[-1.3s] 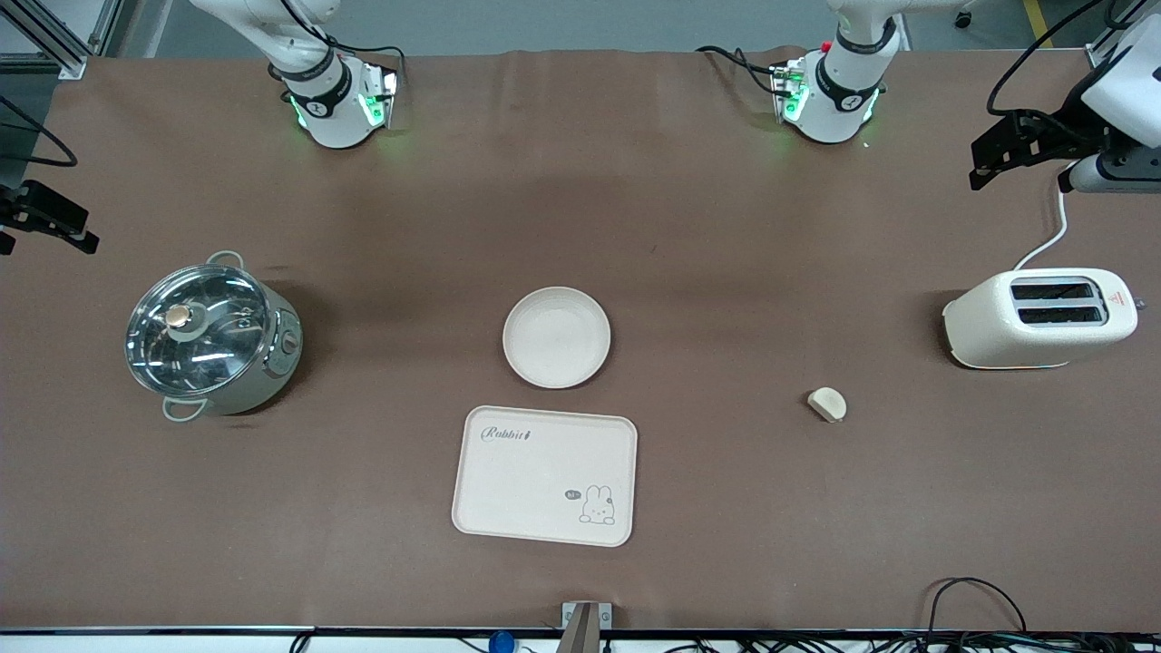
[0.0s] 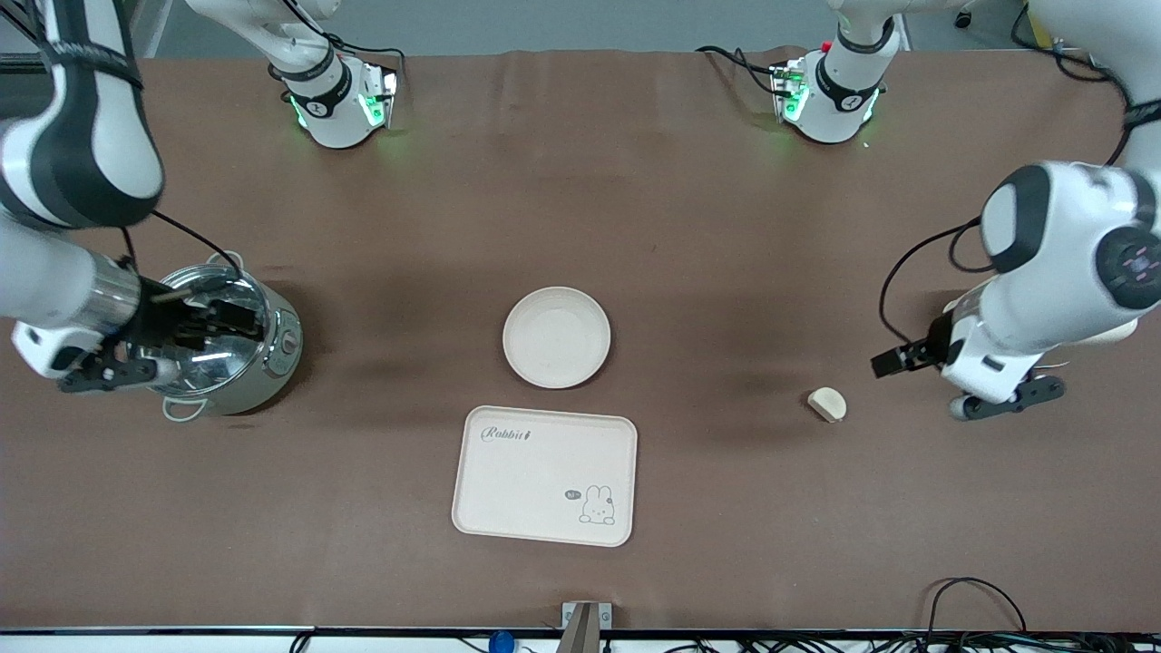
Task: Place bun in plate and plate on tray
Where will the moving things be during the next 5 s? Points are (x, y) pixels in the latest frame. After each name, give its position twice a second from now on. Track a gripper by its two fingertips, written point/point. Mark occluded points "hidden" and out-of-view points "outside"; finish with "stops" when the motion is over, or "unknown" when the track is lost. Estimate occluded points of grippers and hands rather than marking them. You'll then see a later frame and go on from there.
pale bun: (827, 403) (827, 403) (827, 403) (810, 397) (699, 361) (625, 346) (583, 349) (568, 354) (569, 371) (560, 411) (545, 460)
round cream plate: (557, 337) (557, 337) (557, 337) (557, 337) (557, 337) (557, 337) (557, 337) (558, 341) (560, 358) (552, 398) (538, 446)
robot's left gripper: (881, 370)/(936, 355) (831, 406)/(875, 388) (819, 416)/(848, 400) (812, 408)/(824, 402) (699, 375)/(710, 367) (588, 338)/(599, 329) (562, 350)/(578, 338) (562, 370)/(599, 340) (691, 375)/(741, 344) (900, 330)/(968, 309) (985, 235)/(1069, 228)
robot's right gripper: (204, 344)/(259, 335) (292, 360)/(339, 353) (368, 355)/(408, 351) (458, 341)/(497, 337) (485, 335)/(521, 331) (495, 337)/(513, 335) (504, 337)/(505, 337) (503, 339)/(505, 339) (517, 354)/(519, 354) (485, 427)/(487, 427) (477, 465)/(479, 465)

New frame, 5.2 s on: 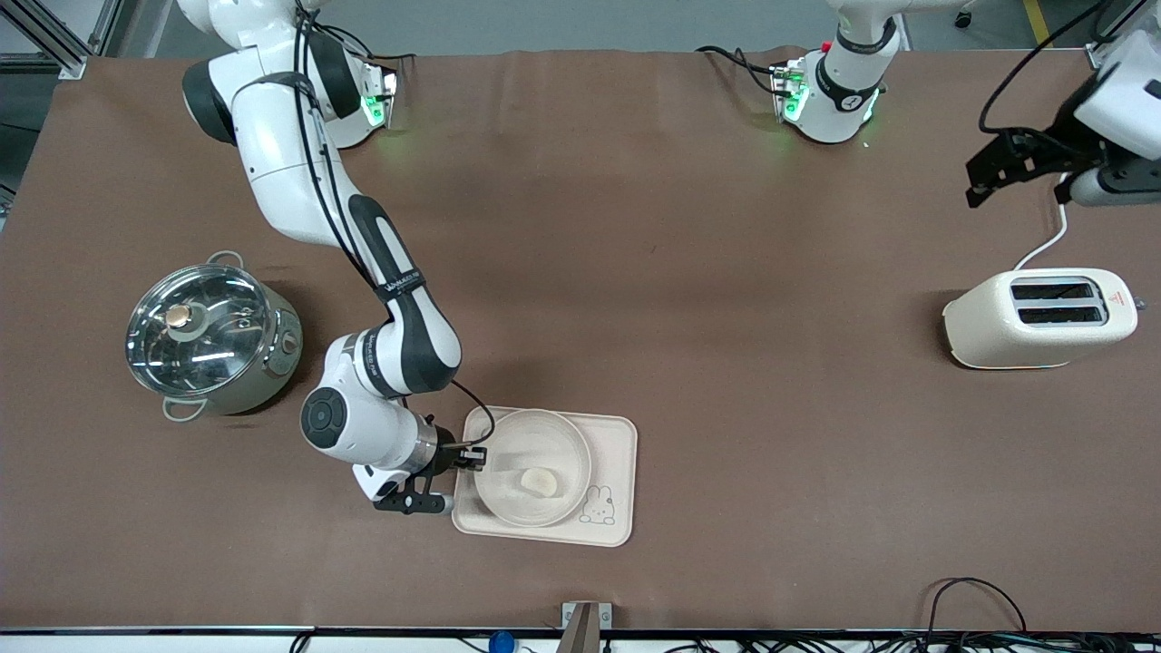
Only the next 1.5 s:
robot's right gripper: (476, 466)/(478, 466) (477, 468)/(480, 468) (466, 468)/(497, 468) (316, 420)/(372, 420)

